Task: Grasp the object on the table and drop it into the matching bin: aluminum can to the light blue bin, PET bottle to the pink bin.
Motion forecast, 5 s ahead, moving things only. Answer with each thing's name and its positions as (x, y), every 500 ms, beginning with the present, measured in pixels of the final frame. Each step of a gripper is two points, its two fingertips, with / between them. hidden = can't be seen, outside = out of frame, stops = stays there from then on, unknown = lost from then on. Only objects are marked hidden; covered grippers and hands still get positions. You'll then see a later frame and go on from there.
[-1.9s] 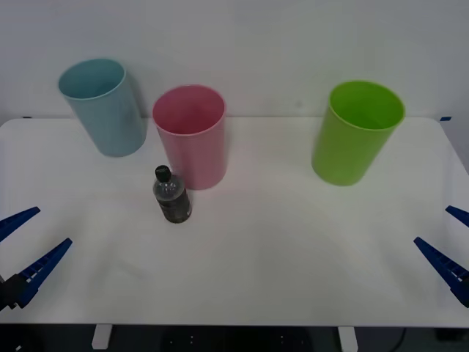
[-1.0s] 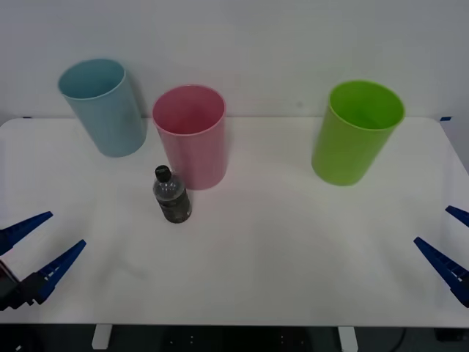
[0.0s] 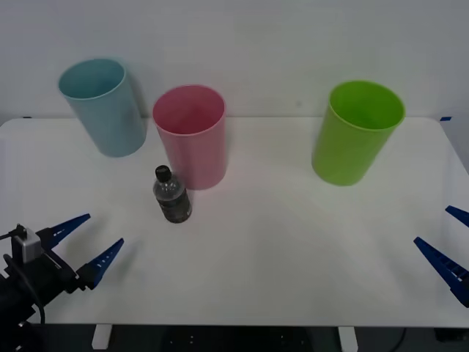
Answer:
PET bottle with black cap: (171, 196) (171, 196) (171, 196) (171, 196) (171, 196) (171, 196) (171, 196) (168, 196) (155, 194) (127, 180) (99, 150)
robot's left gripper: (120, 239)/(88, 217) (143, 230)/(111, 211) (163, 220)/(130, 203) (176, 211)/(144, 195) (185, 203)/(154, 188) (191, 201)/(160, 185) (185, 198)/(166, 189) (179, 196)/(173, 193) (162, 193)/(157, 190) (136, 188)/(131, 185) (109, 146)/(104, 143)

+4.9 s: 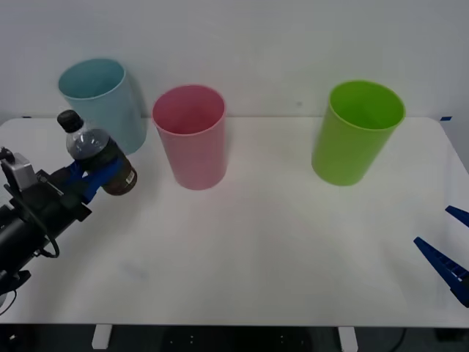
PET bottle with black cap: (100, 155) (95, 111) (104, 80) (133, 68) (161, 56) (179, 56) (178, 65) (196, 142) (190, 144) stops
robot's left gripper: (111, 153)/(105, 150) (107, 111)/(101, 109) (118, 74)/(112, 72) (144, 60)/(138, 58) (173, 59)/(167, 57) (188, 59)/(183, 57) (193, 60)/(170, 51) (191, 62)/(159, 51) (164, 74)/(133, 62) (116, 108)/(85, 91) (73, 149)/(42, 127)

